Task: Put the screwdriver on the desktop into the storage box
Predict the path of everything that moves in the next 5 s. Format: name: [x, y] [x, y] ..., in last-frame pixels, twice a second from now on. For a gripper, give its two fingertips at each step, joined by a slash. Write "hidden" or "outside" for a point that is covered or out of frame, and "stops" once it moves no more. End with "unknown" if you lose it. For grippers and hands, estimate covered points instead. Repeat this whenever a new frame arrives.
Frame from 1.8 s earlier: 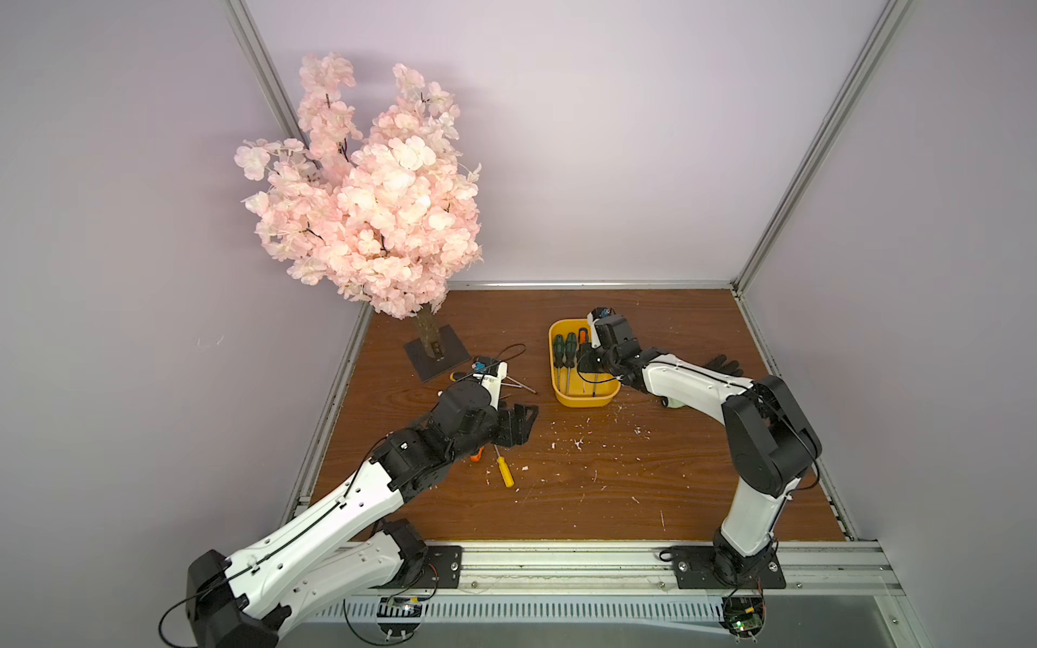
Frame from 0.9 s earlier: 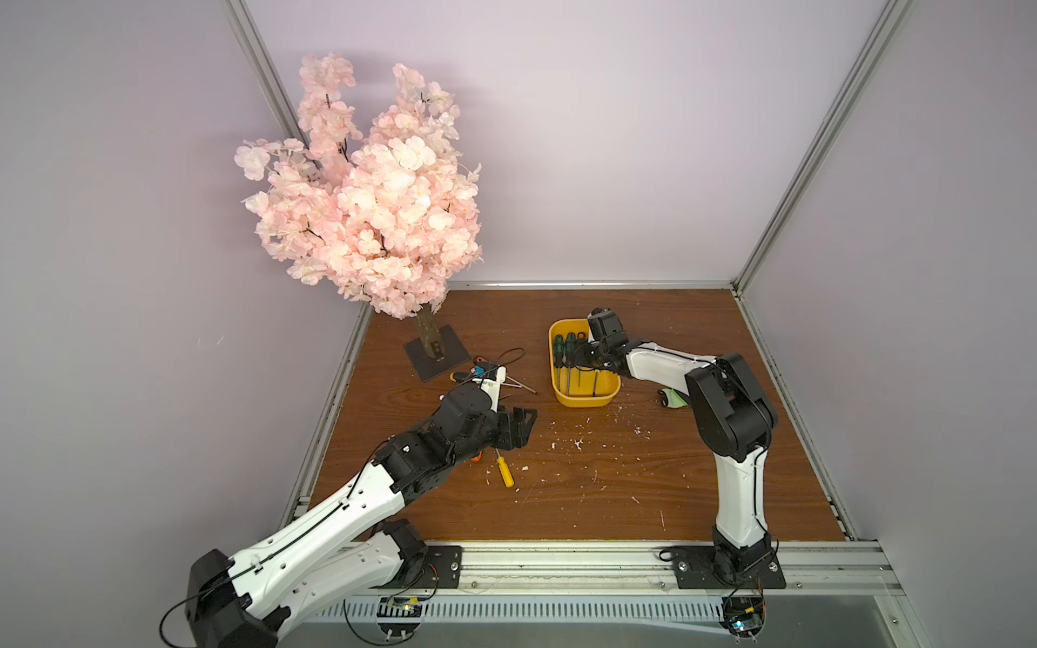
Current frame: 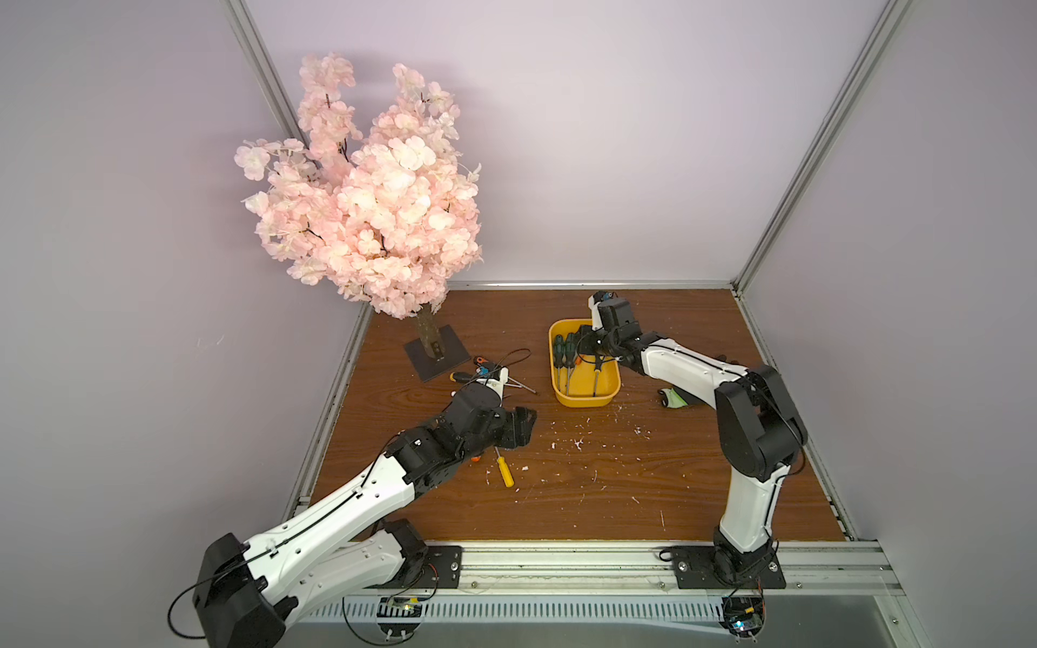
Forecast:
yellow screwdriver: [502, 467] [502, 467] [502, 467] [502, 467] hidden hidden hidden hidden [574, 412] [576, 420] [578, 421]
robot's left gripper: [507, 412]/[535, 414] [501, 423]/[527, 420] [500, 453]/[521, 447] [501, 466]/[517, 461] [502, 475]/[516, 471] [514, 473]/[519, 471] [544, 448]/[549, 449] [564, 424]/[569, 425] [569, 419]/[574, 421] [575, 424]/[579, 426] [577, 426]/[581, 428]
robot's right gripper: [575, 336]/[585, 337] [592, 352]/[603, 351] [616, 375]/[626, 373] [621, 385]/[632, 383] [621, 383]/[631, 382] [623, 381]/[634, 380] [632, 374]/[645, 372] [642, 381]/[657, 374] [618, 402]/[629, 385] [598, 420]/[602, 398] [594, 423]/[595, 401]

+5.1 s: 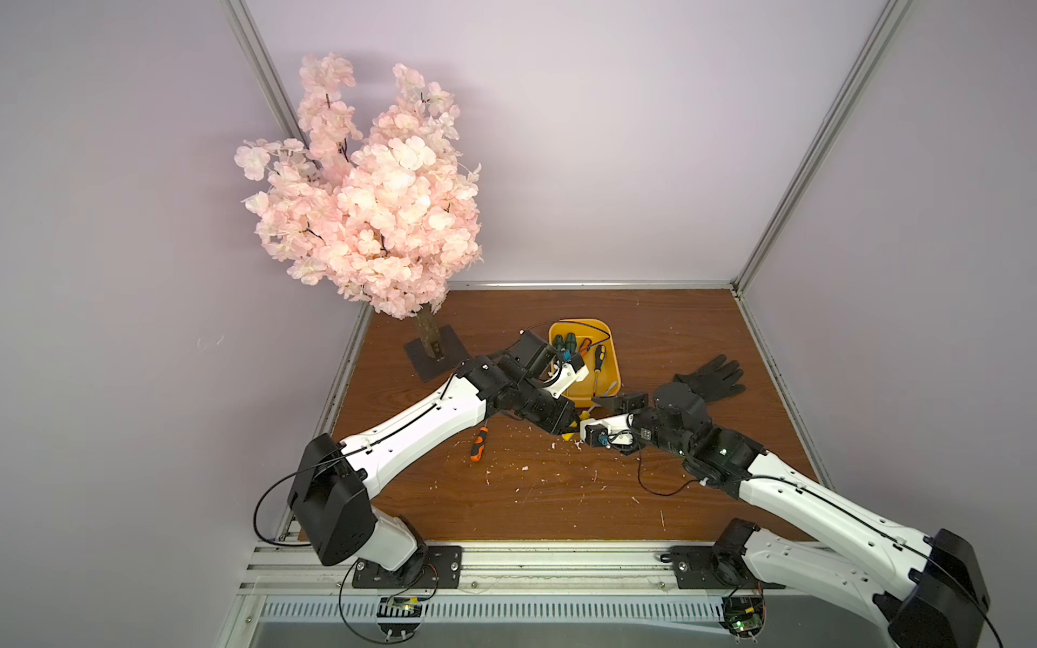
yellow screwdriver: [578, 421] [580, 422] [575, 409] [567, 385] [565, 358] [583, 337] [583, 361] stops
robot's left gripper: [577, 426]/[581, 428] [576, 429]/[580, 431] [568, 422]/[581, 428] [517, 380]/[541, 384] [506, 398]/[529, 399] [505, 406]/[527, 405] [503, 412]/[526, 410] [503, 413]/[526, 412] [501, 412]/[524, 410] [490, 416]/[514, 412] [475, 434]/[500, 426]
robot's right gripper: [593, 420]/[594, 399] [586, 413]/[586, 405] [586, 418]/[585, 416] [588, 406]/[588, 404] [573, 360]/[574, 358] [581, 346]/[582, 346] [584, 356]/[585, 356] [589, 357]/[591, 358] [585, 355]/[594, 357] [594, 343]/[603, 343] [604, 365]/[616, 363]

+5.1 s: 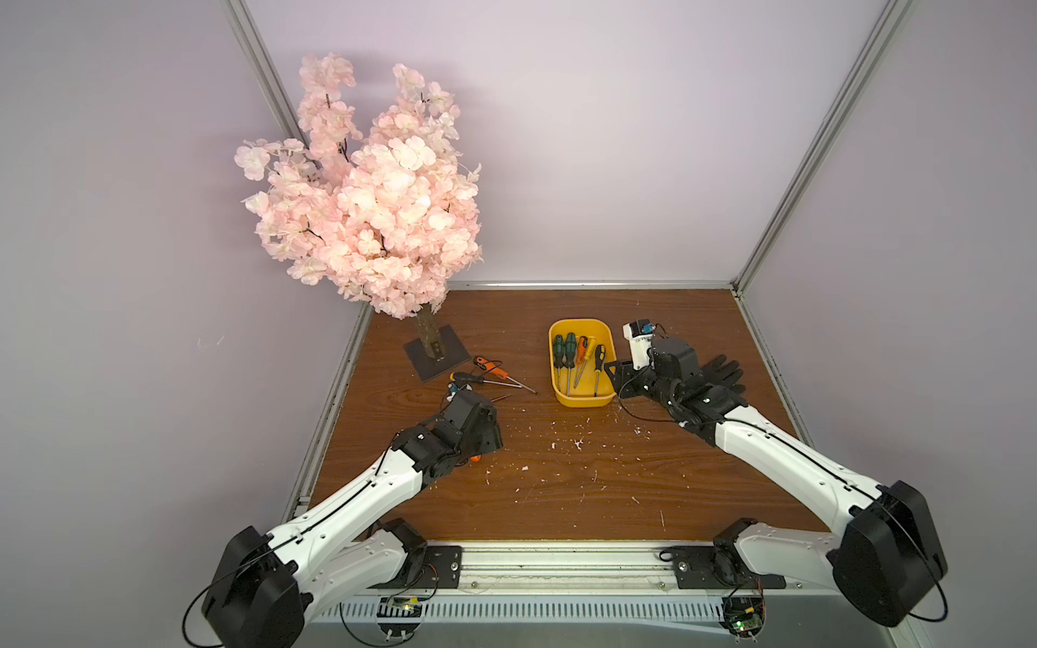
orange and black screwdriver: [480, 442] hidden hidden hidden hidden hidden hidden hidden [539, 413] [565, 402] [575, 415]
robot's left gripper: [473, 437]/[498, 428] [469, 451]/[493, 443] [467, 452]/[489, 447] [473, 449]/[491, 445] [487, 447]/[498, 445] [498, 448]/[507, 447] [501, 452]/[516, 451] [506, 455]/[515, 455] [535, 425]/[544, 427] [560, 413]/[569, 416] [572, 419]/[579, 423]
robot's right gripper: [606, 365]/[618, 363] [610, 377]/[622, 375] [612, 381]/[624, 378] [613, 382]/[625, 380] [612, 379]/[624, 377] [614, 380]/[626, 378] [614, 380]/[626, 378] [614, 380]/[626, 378] [622, 369]/[635, 366] [622, 382]/[637, 370] [604, 416]/[622, 372]

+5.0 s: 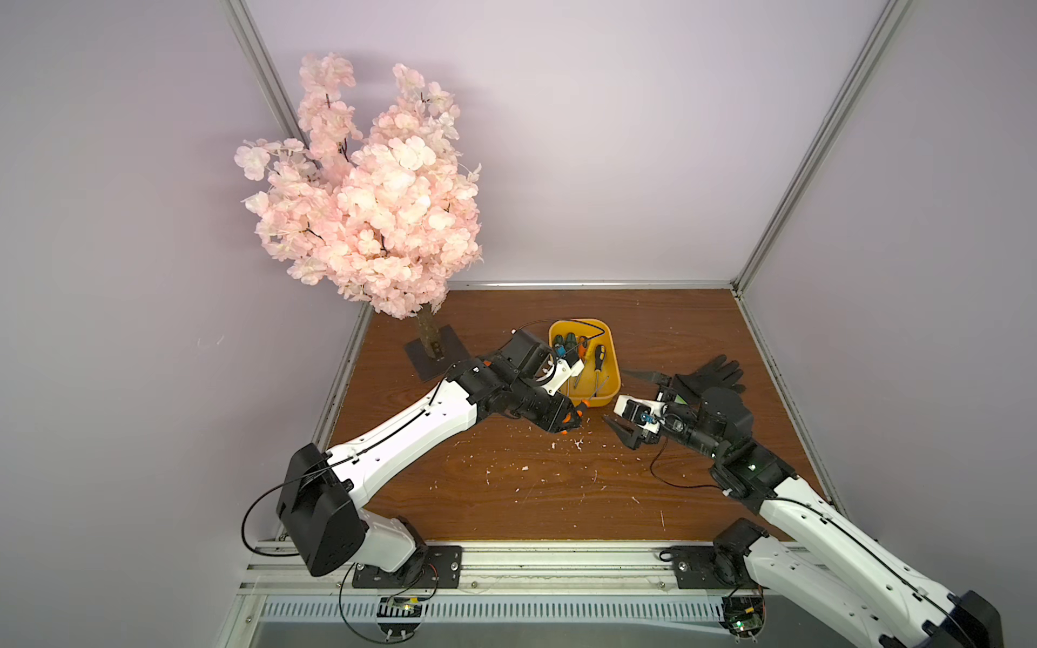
orange and black screwdriver: [575, 415] [580, 413] [582, 415] [582, 415] [583, 416] [583, 408] [579, 372] [576, 336] [584, 330] [589, 347] [591, 359]
robot's left gripper: [572, 419]/[579, 423] [575, 417]/[582, 421] [577, 421]/[584, 425] [577, 423]/[584, 427] [577, 424]/[583, 427] [553, 399]/[573, 407] [496, 379]/[523, 382] [488, 403]/[514, 402] [488, 409]/[514, 408] stops
robot's right gripper: [604, 416]/[622, 371] [598, 418]/[603, 388] [594, 409]/[595, 388] [589, 413]/[587, 397] [587, 415]/[586, 408] [587, 410]/[586, 402] [579, 397]/[581, 390] [571, 344]/[576, 340] [580, 336]/[586, 336] [585, 349]/[591, 350] [588, 355]/[594, 356]

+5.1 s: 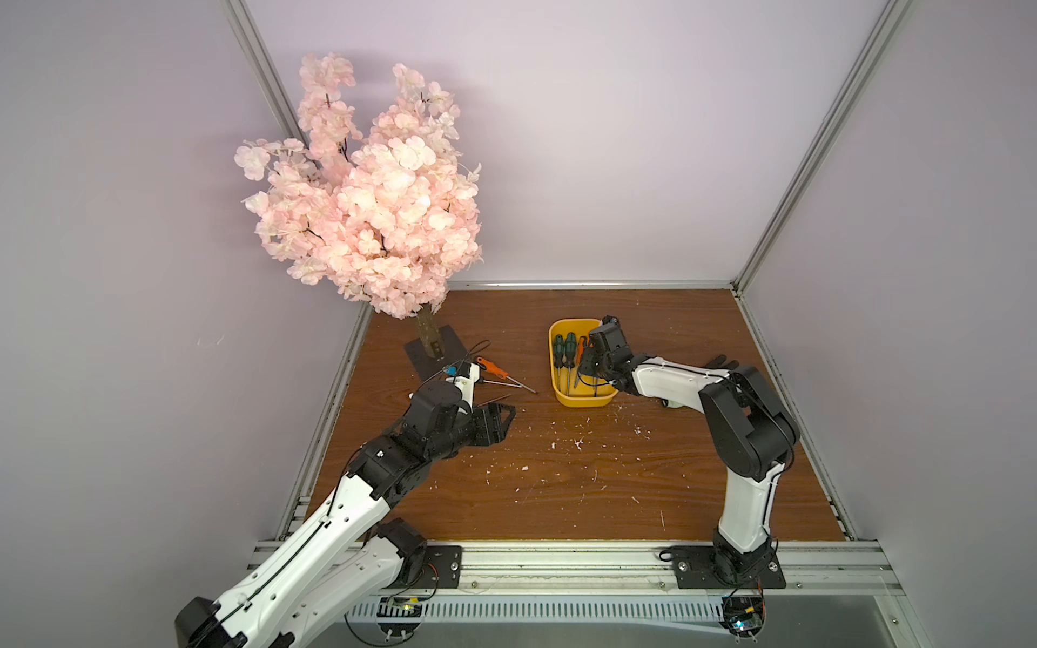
robot's left gripper: [490, 413]/[515, 411] [490, 412]/[515, 410] [488, 411]/[514, 408] [480, 404]/[509, 399] [463, 406]/[491, 398] [452, 416]/[479, 407] [445, 409]/[475, 401] [449, 412]/[476, 406] [460, 434]/[483, 431] [478, 443]/[490, 443] [489, 437]/[497, 437]
robot's right gripper: [588, 358]/[594, 359] [586, 354]/[600, 357] [589, 332]/[623, 335] [618, 350]/[651, 350] [623, 370]/[654, 364] [618, 382]/[649, 370] stops

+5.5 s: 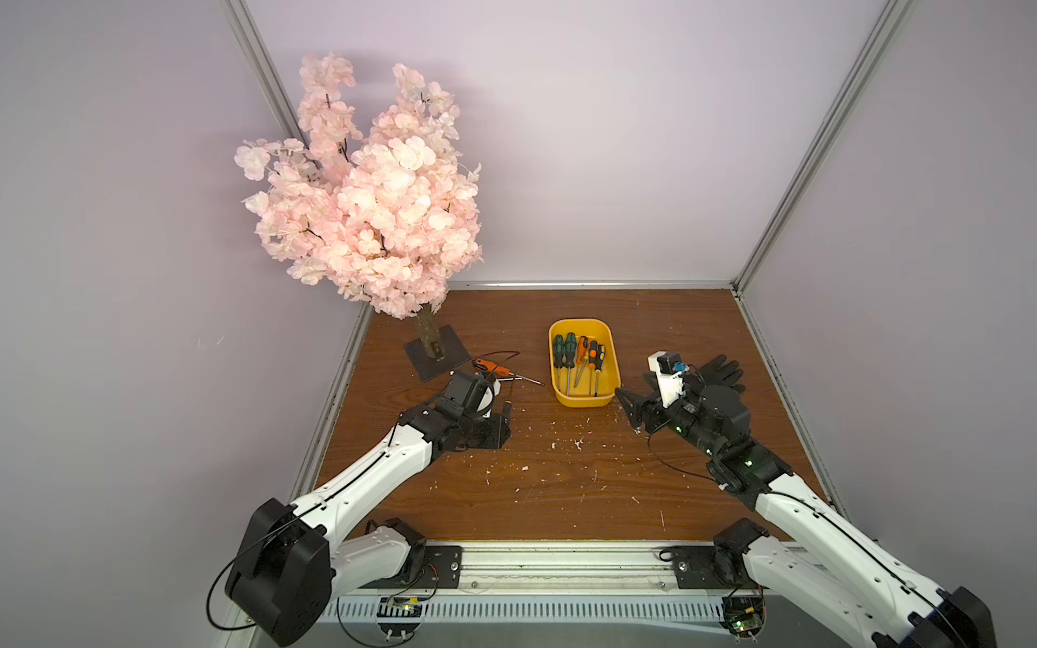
black screwdriver with yellow markings: [489, 431] [517, 433] [544, 434] [572, 436] [574, 438] [576, 437] [576, 418] [571, 354] [577, 331] [582, 342] [585, 348]
robot's left gripper: [502, 434]/[510, 434] [530, 431]/[537, 432] [555, 440]/[562, 442] [568, 446]/[575, 448] [570, 448]/[577, 450] [567, 451]/[573, 453] [531, 406]/[557, 413] [500, 399]/[531, 400] stops
robot's right gripper: [616, 390]/[642, 375] [598, 427]/[615, 394] [590, 434]/[595, 405] [586, 433]/[586, 409] [580, 438]/[578, 415] [581, 441]/[579, 431] [580, 425]/[580, 417] [573, 362]/[577, 357] [569, 337]/[575, 336] [573, 345]/[579, 346] [577, 345]/[584, 346]

